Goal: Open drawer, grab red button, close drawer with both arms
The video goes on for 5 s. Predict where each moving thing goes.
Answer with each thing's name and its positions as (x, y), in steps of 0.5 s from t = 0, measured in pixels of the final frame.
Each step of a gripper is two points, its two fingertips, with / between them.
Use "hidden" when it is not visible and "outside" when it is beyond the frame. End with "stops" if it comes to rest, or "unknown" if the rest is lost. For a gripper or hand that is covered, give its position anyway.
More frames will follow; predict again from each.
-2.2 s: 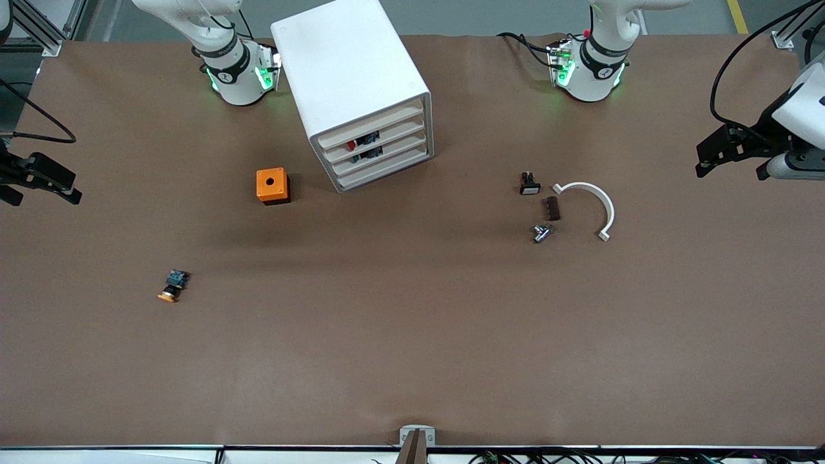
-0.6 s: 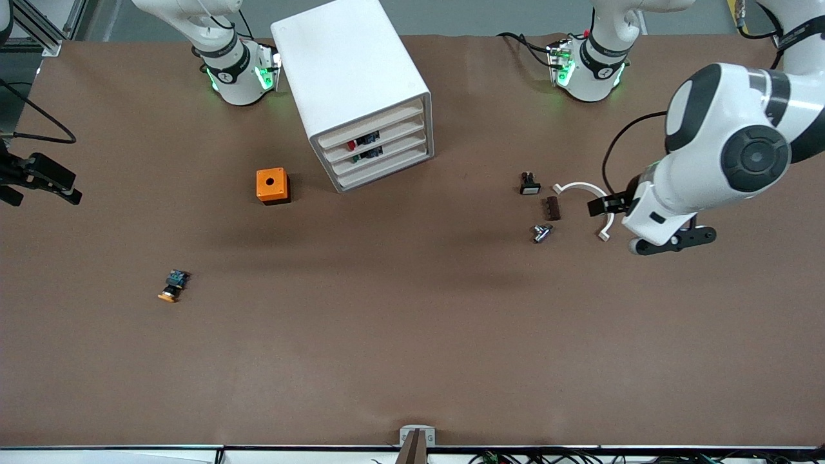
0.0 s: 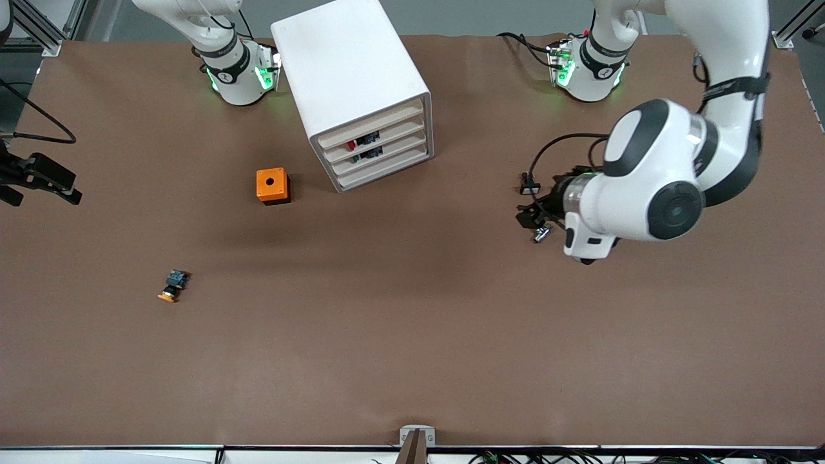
white drawer: (353, 93) (353, 93) (353, 93) (353, 93) (353, 93) (353, 93) (353, 93) (353, 93) (356, 100) (362, 114) (367, 127)
red push button: (363, 139) (363, 139) (363, 139) (363, 139) (363, 139) (363, 139) (363, 139) (363, 139) (365, 144) (370, 155) (375, 166)
robot's left gripper: (522, 209)/(555, 182) (478, 213)/(495, 176) (453, 187)/(459, 154) (435, 169)/(435, 146) (420, 144)/(419, 131) (411, 132)/(411, 118) (408, 125)/(407, 117) (408, 124)/(408, 121) (409, 128)/(409, 125) (417, 152)/(416, 148) (423, 177)/(422, 172)

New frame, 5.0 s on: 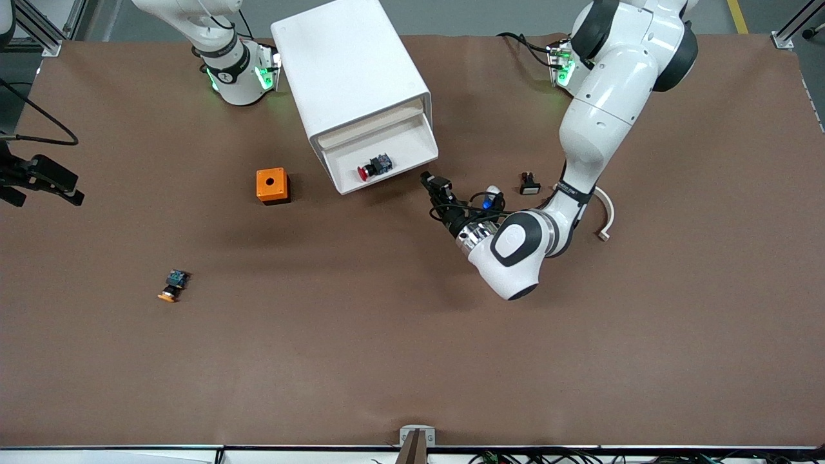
robot's left gripper: (423, 178)/(422, 172) (423, 186)/(425, 171) (438, 217)/(457, 186) (453, 247)/(478, 218) (462, 264)/(492, 240) (456, 269)/(492, 251) (448, 265)/(485, 249) stops
robot's right gripper: (26, 202)/(80, 201) (93, 208)/(139, 217) (188, 194)/(224, 215) (265, 175)/(293, 204) (318, 165)/(339, 196) (357, 156)/(374, 185) (365, 159)/(380, 186) (368, 161)/(381, 182) (377, 154)/(389, 172) (379, 155)/(387, 168) (376, 149)/(385, 161)

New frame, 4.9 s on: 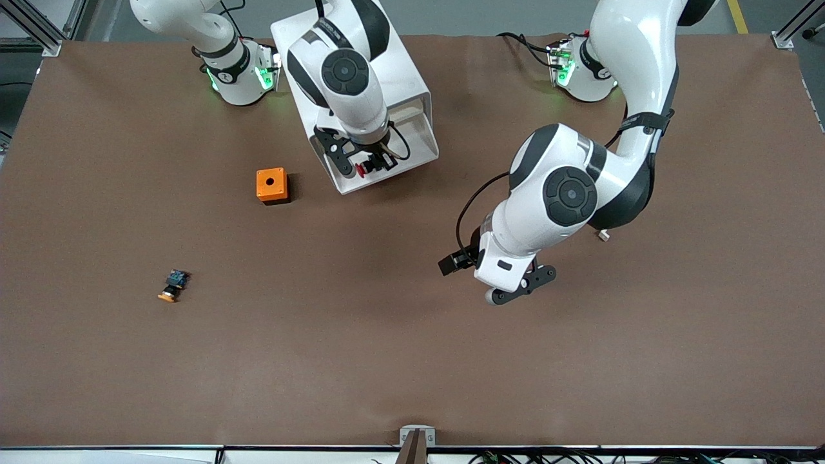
white drawer: (367, 128) (367, 128) (367, 128) (367, 128) (367, 126) (363, 116) (358, 104) (354, 95) stops
red push button: (373, 164) (316, 197) (260, 231) (209, 263) (194, 282) (196, 290) (203, 292) (208, 290) stops
robot's left gripper: (446, 268)/(483, 252) (433, 258)/(471, 244) (405, 227)/(441, 215) (386, 205)/(421, 194) (377, 189)/(411, 179) (370, 179)/(403, 168) (361, 168)/(393, 155) (357, 162)/(388, 148) (365, 183)/(397, 167) (449, 194)/(490, 184) (566, 184)/(613, 182)
robot's right gripper: (376, 151)/(385, 163) (361, 161)/(372, 173) (288, 210)/(303, 219) (206, 244)/(221, 248) (188, 268)/(204, 270) (190, 276)/(205, 277) (197, 279)/(211, 280) (200, 278)/(216, 280) (173, 289)/(207, 290) (136, 291)/(174, 291) (105, 263)/(147, 263)

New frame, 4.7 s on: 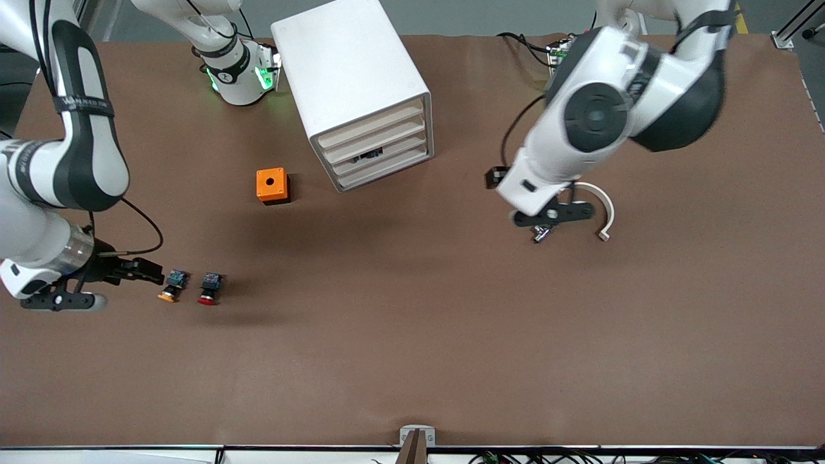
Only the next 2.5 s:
robot's left gripper: (502, 185)/(547, 180) (609, 179)/(657, 178) (657, 183)/(704, 185) (692, 187)/(743, 188) (706, 179)/(760, 180) (697, 180)/(750, 181)
robot's right gripper: (118, 280)/(158, 279) (90, 241)/(134, 242) (55, 210)/(104, 215) (40, 197)/(92, 202) stops

